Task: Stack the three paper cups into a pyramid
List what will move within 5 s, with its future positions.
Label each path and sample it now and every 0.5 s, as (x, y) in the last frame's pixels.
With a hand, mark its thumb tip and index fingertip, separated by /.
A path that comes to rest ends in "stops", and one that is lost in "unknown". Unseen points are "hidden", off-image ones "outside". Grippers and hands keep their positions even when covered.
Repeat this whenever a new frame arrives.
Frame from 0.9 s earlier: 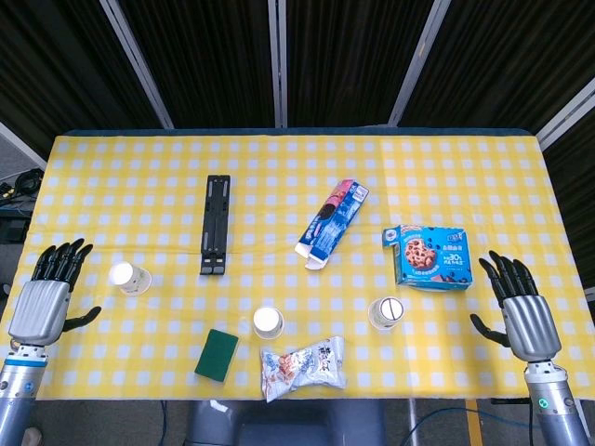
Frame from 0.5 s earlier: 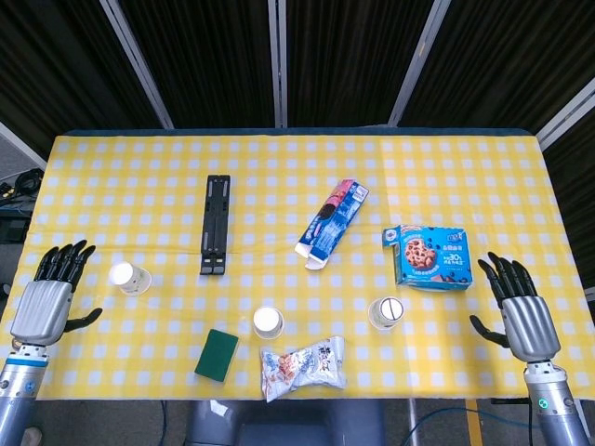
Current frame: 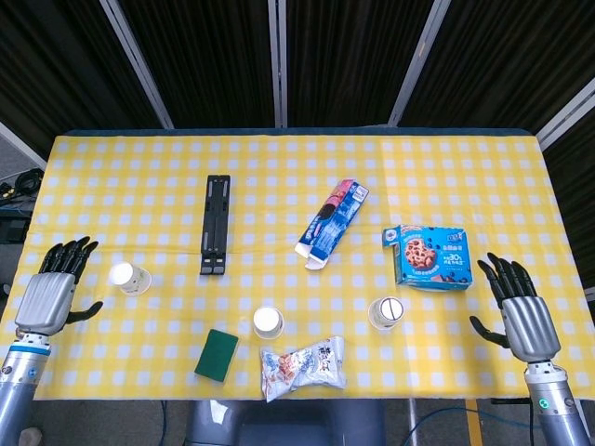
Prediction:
white paper cup: (131, 279) (131, 279) (131, 279) (132, 279) (138, 279) (169, 284) (227, 306) (238, 319) (240, 323) stops
left robot hand: (101, 303)/(97, 242) (109, 298)/(111, 252) (113, 293)/(117, 256) (118, 290)/(122, 259) (124, 288)/(129, 261) (152, 296)/(162, 268) (210, 312)/(225, 287) (223, 323)/(239, 300) (219, 326)/(238, 286) (200, 321)/(217, 271) (149, 311)/(157, 257)
right robot hand: (470, 318)/(479, 261) (470, 318)/(478, 262) (470, 318)/(478, 262) (470, 318)/(478, 262) (472, 318)/(479, 262) (473, 317)/(482, 261) (480, 315)/(491, 258) (481, 314)/(493, 257) (481, 314)/(493, 257) (477, 317)/(486, 260) (458, 333)/(454, 274)

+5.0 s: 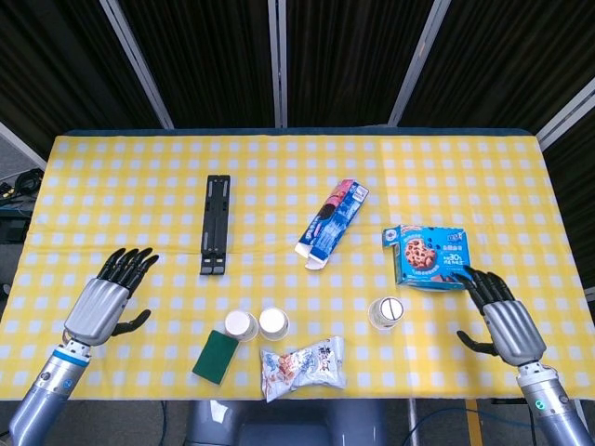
white paper cup with black line: (386, 313) (386, 313) (386, 313) (386, 314) (384, 313) (358, 308) (304, 309) (268, 317) (256, 319) stops
left robot hand: (149, 311)/(157, 257) (136, 314)/(142, 258) (136, 314)/(141, 258) (136, 315)/(142, 259) (136, 315)/(143, 259) (135, 314)/(142, 258) stops
right robot hand: (458, 333)/(454, 274) (404, 337)/(390, 290) (386, 328)/(372, 291) (393, 327)/(381, 295) (394, 324)/(385, 296) (369, 320)/(359, 292) (319, 322)/(304, 294) (282, 329)/(265, 301) (270, 330)/(253, 302) (268, 331)/(251, 304) (267, 333)/(247, 303)

